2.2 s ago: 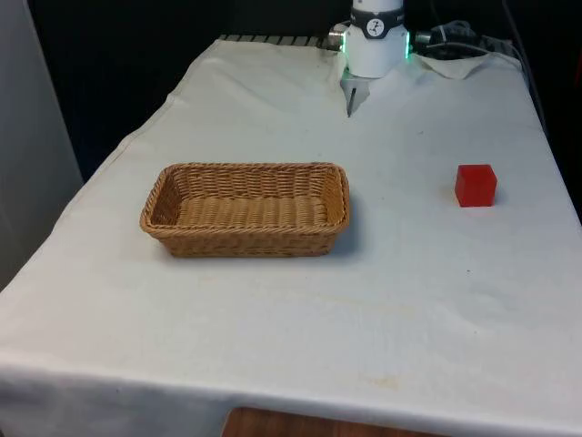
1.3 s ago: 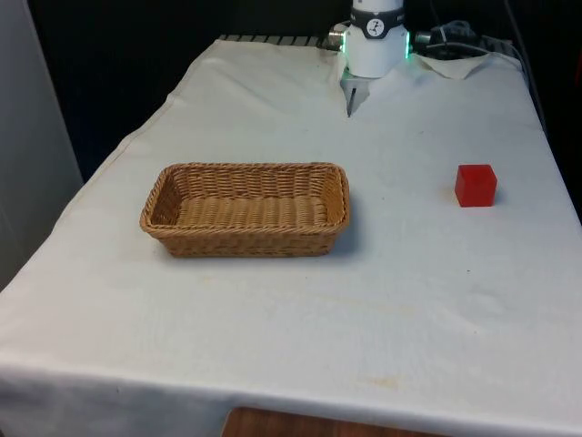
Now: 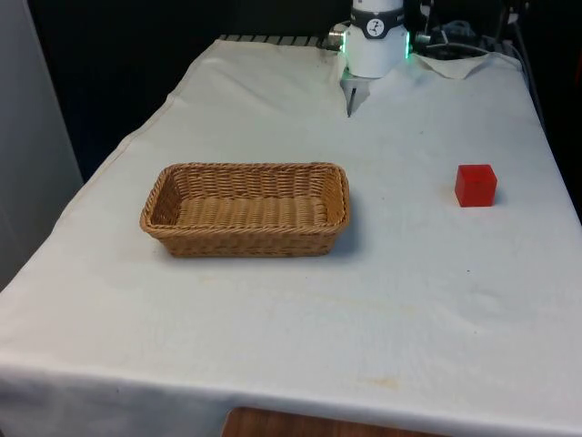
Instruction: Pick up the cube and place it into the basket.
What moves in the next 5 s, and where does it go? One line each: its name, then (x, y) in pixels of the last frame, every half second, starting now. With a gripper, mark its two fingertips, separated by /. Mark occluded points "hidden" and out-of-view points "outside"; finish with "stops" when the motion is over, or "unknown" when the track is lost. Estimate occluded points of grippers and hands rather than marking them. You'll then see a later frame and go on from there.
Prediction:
black two-finger gripper: (426, 36)/(497, 40) (433, 64)/(502, 68) (436, 87)/(504, 90) (434, 111)/(500, 112) (440, 131)/(504, 129) (453, 150)/(517, 147) (458, 164)/(519, 159) (454, 171)/(514, 166) (448, 177)/(508, 173) (454, 183)/(501, 180) (457, 186)/(495, 183)

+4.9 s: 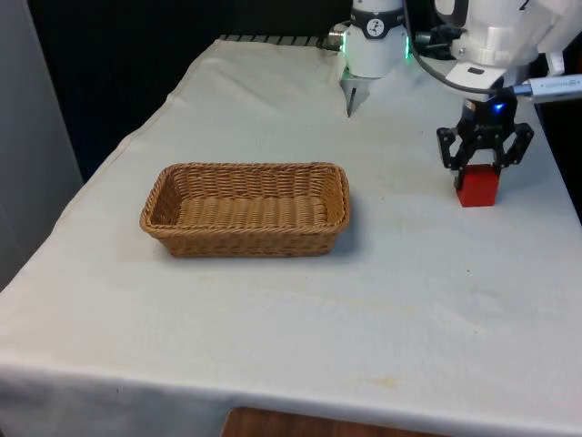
red cube: (477, 186) (473, 178) (469, 162) (464, 137) (442, 122) (404, 119) (365, 117) (326, 121) (285, 130) (254, 147) (242, 173)
black two-finger gripper: (458, 188)/(496, 185) (453, 180)/(492, 176) (449, 164)/(488, 161) (442, 139)/(483, 137) (420, 125)/(464, 124) (382, 121)/(425, 122) (343, 119)/(386, 121) (304, 122)/(346, 125) (264, 130)/(305, 135) (234, 147)/(274, 152) (222, 172)/(262, 177)

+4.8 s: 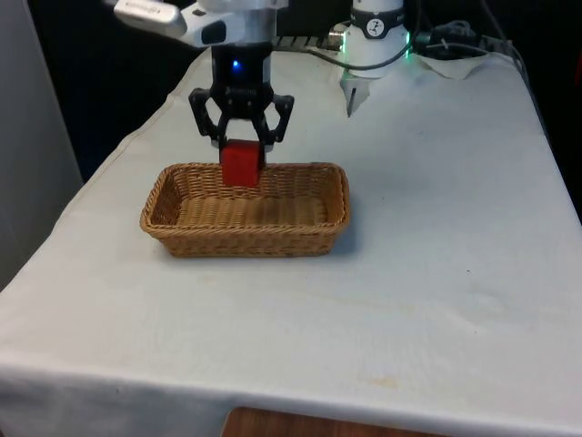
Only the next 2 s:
red cube: (241, 163) (244, 188) (246, 201) stops
black two-finger gripper: (221, 162)/(262, 168) (224, 188)/(263, 192) (226, 201)/(265, 206) (219, 198)/(275, 202) (214, 190)/(276, 196)

